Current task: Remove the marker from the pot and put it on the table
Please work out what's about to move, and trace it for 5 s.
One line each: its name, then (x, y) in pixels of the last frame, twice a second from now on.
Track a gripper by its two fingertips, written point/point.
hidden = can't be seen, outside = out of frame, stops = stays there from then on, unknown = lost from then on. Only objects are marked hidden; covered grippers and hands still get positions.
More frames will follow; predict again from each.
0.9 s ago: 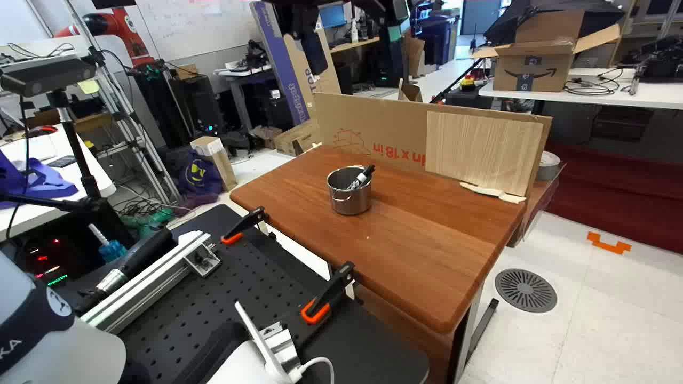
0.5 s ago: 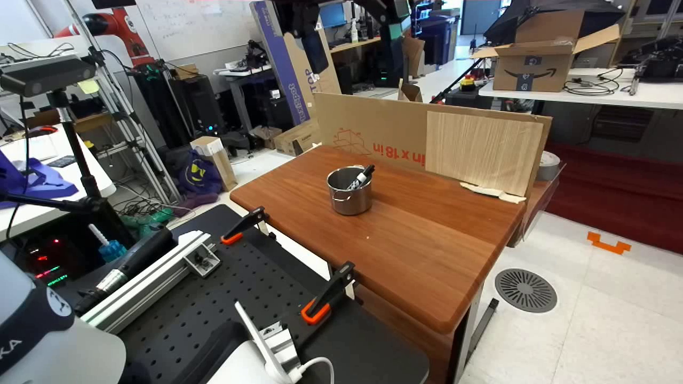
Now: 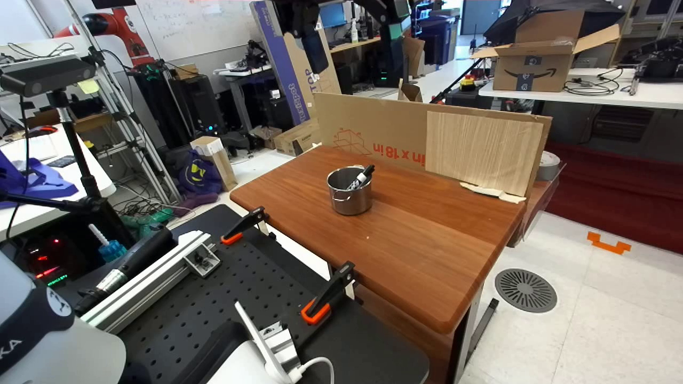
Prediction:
gripper: (395, 67)/(325, 71) (395, 67)/(325, 71) (395, 67)/(325, 71) (395, 67)/(325, 71) (395, 67)/(325, 71) (395, 67)/(325, 71) (389, 75)/(323, 75) (372, 104)/(328, 87) (377, 135)/(348, 117) (382, 164)/(360, 145) (388, 176)/(367, 158)

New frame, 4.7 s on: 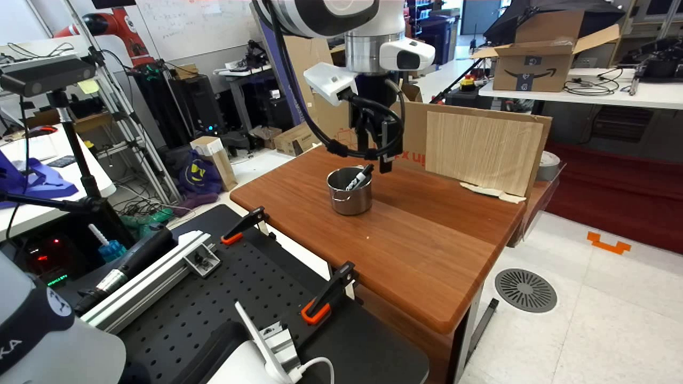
black and white marker: (356, 185) (357, 185) (357, 185) (358, 184) (360, 163) (348, 141) (331, 142) (318, 155) (316, 166) (316, 172) (317, 174)
gripper: (386, 171)/(364, 152) (386, 177)/(365, 160) (379, 177)/(369, 169) (378, 174)/(373, 170) (382, 150)/(378, 147) (371, 117)/(365, 115) (341, 124)/(337, 121) (331, 141)/(326, 139) (333, 153)/(329, 151) (336, 165)/(331, 163) (340, 168)/(331, 163)

